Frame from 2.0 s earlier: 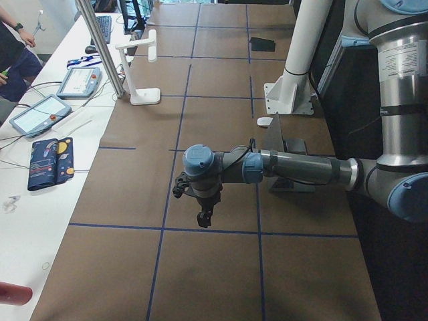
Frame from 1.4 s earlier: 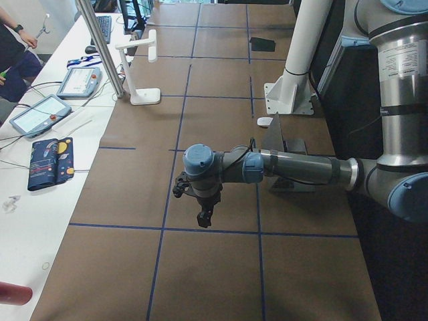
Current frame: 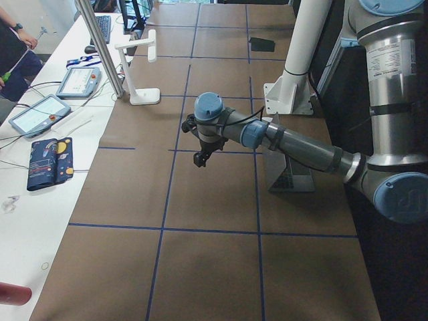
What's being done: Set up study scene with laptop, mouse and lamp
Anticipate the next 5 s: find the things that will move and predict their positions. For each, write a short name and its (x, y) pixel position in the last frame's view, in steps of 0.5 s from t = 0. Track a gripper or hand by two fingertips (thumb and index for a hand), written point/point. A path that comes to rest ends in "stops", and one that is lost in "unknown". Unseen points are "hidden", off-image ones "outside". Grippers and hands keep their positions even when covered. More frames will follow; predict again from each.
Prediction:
grey open laptop: (286, 162) (286, 162) (286, 162) (286, 162) (286, 162) (286, 162) (286, 162) (289, 160) (291, 159) (281, 163) (263, 159)
hand on the left: (3, 81)/(4, 86) (6, 81)/(6, 86) (8, 82)/(7, 86) (10, 82)/(9, 86) (21, 79)/(20, 84) (34, 77)/(32, 82) (33, 80)/(30, 86) (29, 71)/(28, 76) (26, 62)/(27, 67) stops
hand on the right: (29, 45)/(33, 48) (27, 45)/(31, 47) (25, 44)/(30, 46) (23, 43)/(28, 45) (28, 53)/(31, 56) (33, 63)/(36, 68) (29, 73)/(32, 77) (20, 73)/(25, 77) (13, 72)/(18, 76) stops
robot's left gripper: (208, 160)/(225, 145) (237, 132)/(255, 121) (250, 126)/(269, 117) (259, 134)/(278, 126) (266, 137)/(285, 129) (271, 139)/(289, 131) (270, 143)/(288, 136) (271, 146)/(286, 140) (274, 142)/(277, 141) (260, 142)/(261, 142) (242, 135)/(243, 135)

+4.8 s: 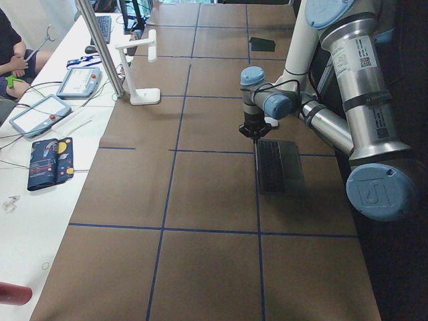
grey open laptop: (276, 166) (249, 151) (222, 136) (201, 123) (193, 114) (186, 106) stops
robot's left gripper: (251, 142)/(253, 142) (230, 127)/(231, 127) (206, 112)/(207, 112) (186, 94)/(187, 94) (172, 84)/(173, 84) (171, 83)/(173, 83) (167, 80)/(179, 82) (168, 86)/(186, 87) (180, 113)/(198, 108) (187, 148)/(202, 137) (198, 181)/(208, 165)
robot's right gripper: (226, 4)/outside (226, 4)/outside (226, 4)/outside (226, 4)/outside (226, 4)/outside (226, 4)/outside (226, 4)/outside (226, 4)/outside (225, 3)/outside (225, 4)/outside (231, 11)/(231, 6)

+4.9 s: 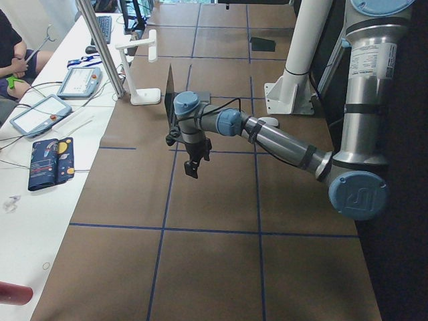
black mouse pad: (263, 45) (263, 45) (263, 45) (263, 45) (263, 45) (263, 45) (262, 45) (261, 45) (260, 45) (248, 48) (232, 54)
robot's left gripper: (196, 178)/(207, 162) (204, 206)/(212, 187) (204, 217)/(212, 197) (205, 216)/(213, 196) (205, 217)/(213, 197) (205, 217)/(213, 197) (204, 216)/(212, 196) (204, 216)/(212, 196) (204, 215)/(212, 195) (204, 213)/(212, 193) (204, 208)/(212, 188)
robot's right gripper: (229, 10)/(229, 5) (240, 16)/(241, 11) (249, 24)/(250, 20) (253, 33)/(254, 28) (257, 40)/(258, 35) (258, 40)/(259, 36) (258, 40)/(259, 38) (259, 40)/(259, 39) (257, 40)/(257, 40) (245, 41)/(245, 41) (229, 45)/(229, 45)

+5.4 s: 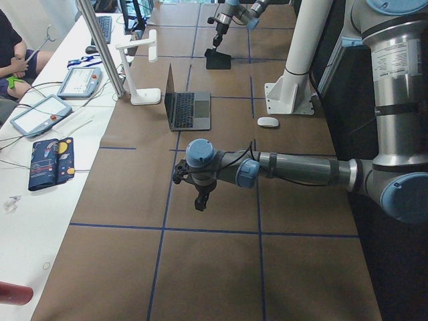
black mouse pad: (218, 60) (201, 69) (189, 76) stops
hand on the left: (26, 63)/(27, 68) (26, 63)/(27, 68) (26, 63)/(27, 68) (27, 63)/(27, 68) (27, 63)/(27, 68) (26, 63)/(27, 68) (26, 62)/(26, 68) (23, 61)/(24, 66) (19, 58)/(20, 64) (17, 57)/(18, 63) (15, 56)/(17, 62)
robot's left gripper: (203, 207)/(212, 186) (203, 206)/(211, 186) (202, 203)/(211, 183) (199, 191)/(209, 171) (207, 166)/(214, 148) (225, 144)/(230, 128) (246, 125)/(250, 112) (263, 121)/(265, 109) (263, 122)/(265, 110) (264, 124)/(265, 112) (268, 126)/(269, 115)
robot's right gripper: (209, 55)/(209, 55) (189, 65)/(189, 65) (186, 68)/(188, 68) (187, 55)/(191, 49) (196, 32)/(196, 23) (208, 5)/outside outside outside stops

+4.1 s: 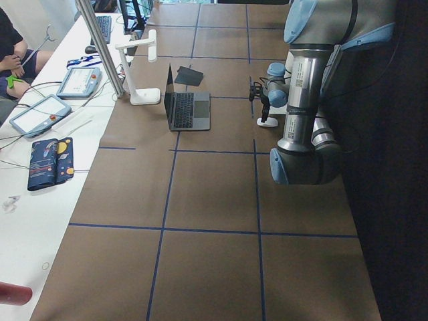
white computer mouse: (267, 122) (267, 122) (267, 122) (267, 122) (267, 122) (265, 119) (260, 113) (256, 107) (245, 97) (228, 84) (215, 76)
robot's left gripper: (263, 122)/(265, 111) (264, 124)/(266, 113) (268, 126)/(270, 115) (268, 125)/(270, 114) (268, 127)/(270, 116) (269, 127)/(271, 119) (269, 123)/(270, 115) (259, 114)/(259, 106) (246, 102)/(247, 94) (231, 90)/(232, 83) (215, 78)/(215, 71)

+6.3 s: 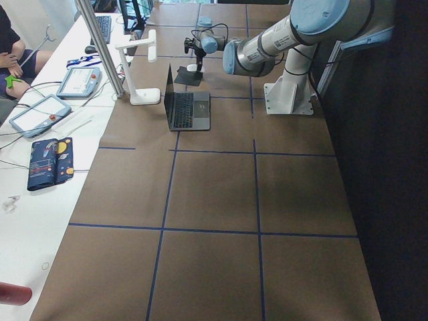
robot's left gripper: (199, 74)/(198, 67) (200, 69)/(199, 60) (203, 62)/(203, 52) (209, 75)/(211, 65) (213, 94)/(220, 83) (202, 119)/(212, 108) (192, 156)/(204, 142) (206, 200)/(216, 182) (217, 224)/(223, 202) (218, 232)/(223, 209) (220, 234)/(226, 211)

